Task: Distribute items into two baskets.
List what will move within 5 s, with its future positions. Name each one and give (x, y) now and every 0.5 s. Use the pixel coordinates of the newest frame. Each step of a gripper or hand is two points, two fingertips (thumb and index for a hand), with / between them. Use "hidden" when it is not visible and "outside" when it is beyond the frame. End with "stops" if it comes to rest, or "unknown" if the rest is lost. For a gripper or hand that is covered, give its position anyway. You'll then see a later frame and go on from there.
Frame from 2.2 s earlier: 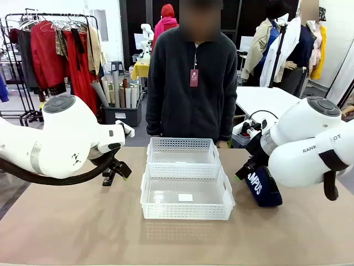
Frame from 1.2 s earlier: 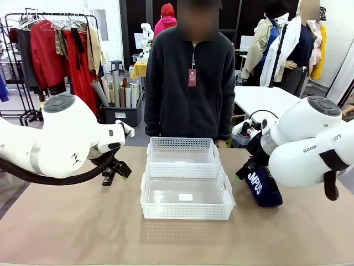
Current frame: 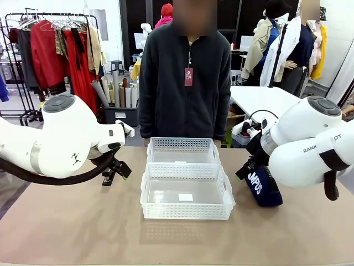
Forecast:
robot's left gripper: (126, 177)/(108, 166) (125, 176)/(106, 166) (127, 170)/(107, 162) (128, 170)/(108, 161) (127, 170)/(108, 162) (129, 169)/(109, 161) (144, 153)/(124, 152) (147, 141)/(129, 148) (148, 143)/(130, 149) (152, 130)/(137, 143) (145, 87)/(138, 110)
robot's right gripper: (252, 166)/(237, 177) (260, 163)/(243, 175) (265, 159)/(246, 174) (267, 160)/(247, 175) (267, 161)/(247, 175) (251, 162)/(231, 171) (240, 148)/(222, 148) (243, 143)/(228, 135) (242, 143)/(226, 136) (229, 134)/(220, 114) (236, 108)/(236, 79)

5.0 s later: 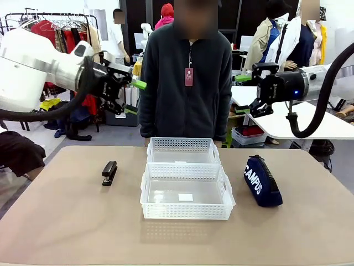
hand on the left: (150, 145)/(147, 152) (150, 145)/(147, 152) (149, 145)/(146, 151) (150, 144)/(148, 151) (149, 145)/(147, 151) (147, 146)/(144, 153) (145, 148)/(142, 154) (144, 149)/(141, 155) (144, 150)/(140, 156) (146, 150)/(142, 156) (148, 148)/(145, 154)
hand on the right: (214, 148)/(217, 155) (214, 148)/(217, 155) (213, 148)/(216, 154) (214, 147)/(217, 154) (213, 147)/(216, 154) (211, 145)/(215, 152) (210, 142)/(215, 148) (229, 131)/(236, 142) (240, 124)/(249, 138) (240, 124)/(248, 139) (239, 123)/(246, 138)
robot's left gripper: (145, 87)/(138, 110) (126, 80)/(126, 104) (121, 77)/(122, 102) stops
robot's right gripper: (236, 108)/(236, 79) (247, 96)/(251, 66) (253, 102)/(257, 74) (252, 103)/(256, 75) (252, 104)/(256, 76) (252, 104)/(256, 76) (252, 104)/(256, 76) (252, 104)/(256, 76) (252, 104)/(256, 76) (252, 104)/(256, 76) (250, 106)/(252, 78)

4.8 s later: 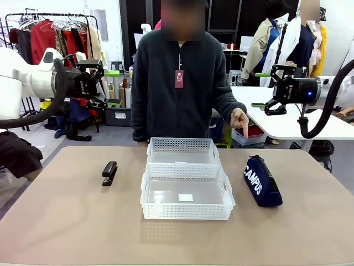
robot's right gripper: (252, 104)/(256, 76) (246, 113)/(242, 85) (263, 123)/(245, 102) (296, 130)/(270, 122) (304, 135)/(277, 131) (302, 141)/(276, 138) (285, 154)/(261, 152) (278, 164)/(254, 162) (278, 168)/(254, 167) (273, 173)/(257, 171) (268, 172)/(263, 172)

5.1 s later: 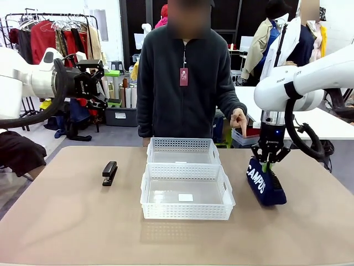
navy CAMPUS pencil case: (266, 181) (269, 163) (269, 129) (270, 108) (270, 92) (270, 92) (270, 93) (269, 93) (266, 93) (262, 92) (255, 91)
hand on the right: (238, 123)/(244, 138) (223, 129)/(228, 138) (213, 145)/(216, 151) (214, 145)/(217, 150) (213, 143)/(217, 148) (208, 135)/(211, 144) (203, 126)/(206, 139) (199, 120)/(201, 136) (201, 119)/(202, 135) stops
robot's right gripper: (268, 172)/(265, 171) (272, 156)/(269, 156) (273, 119)/(269, 118) (274, 88)/(271, 87) (277, 82)/(274, 81) (276, 82)/(272, 81) (276, 82)/(272, 81) (276, 82)/(272, 81) (276, 82)/(272, 81) (275, 83)/(272, 82) (261, 81)/(259, 81)

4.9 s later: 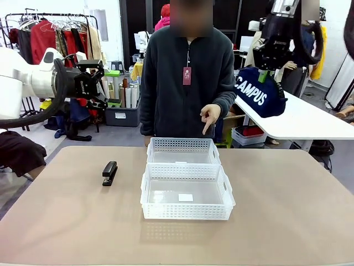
navy CAMPUS pencil case: (260, 92) (237, 85) (216, 85) (212, 85) (210, 89) (197, 106) (190, 115) stops
hand on the left: (150, 144)/(148, 150) (150, 144)/(148, 150) (149, 144)/(146, 150) (148, 144)/(145, 150) (148, 145)/(145, 151) (153, 117)/(147, 119) (162, 102)/(145, 93) (162, 100)/(144, 94) (162, 99)/(144, 95) (161, 112)/(155, 117) (161, 122)/(162, 133)
hand on the right: (204, 118)/(204, 134) (203, 117)/(203, 132) (202, 117)/(203, 132) (201, 117)/(201, 131) (200, 117)/(200, 131) (202, 127)/(208, 134) (210, 141)/(214, 148) (208, 143)/(211, 149) stops
robot's right gripper: (264, 82)/(262, 82) (241, 76)/(239, 77) (219, 75)/(218, 76) (219, 77)/(218, 78) (217, 80)/(216, 81) (202, 97)/(202, 99) (195, 108)/(195, 109) stops

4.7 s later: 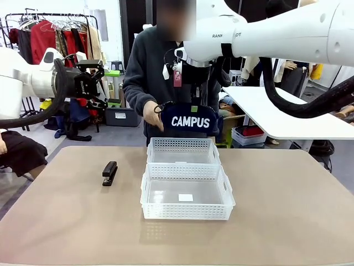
navy CAMPUS pencil case: (189, 118) (189, 118) (189, 118) (189, 121) (189, 142) (189, 148) (189, 154) (189, 158) stops
hand on the left: (161, 121)/(163, 131) (161, 123)/(162, 134) (160, 124)/(161, 137) (160, 121)/(159, 135) (164, 120)/(161, 132) (165, 121)/(162, 134) (165, 121)/(162, 135) (166, 121)/(163, 134) (158, 133)/(155, 143) (150, 145)/(148, 151) (150, 146)/(147, 152)
hand on the right: (209, 144)/(212, 150) (208, 144)/(212, 151) (208, 145)/(211, 151) (212, 146)/(215, 153) (216, 146)/(220, 152) (217, 146)/(220, 152) (218, 146)/(221, 152) (218, 146)/(222, 152) (217, 146)/(221, 153) stops
robot's right gripper: (194, 109)/(194, 110) (194, 109)/(194, 110) (194, 109)/(194, 110) (194, 111)/(194, 113) (193, 132)/(193, 133) (192, 142)/(192, 144) (193, 148)/(193, 149) (192, 148)/(192, 151) (192, 145)/(192, 153) (192, 139)/(191, 150) (192, 138)/(190, 148)

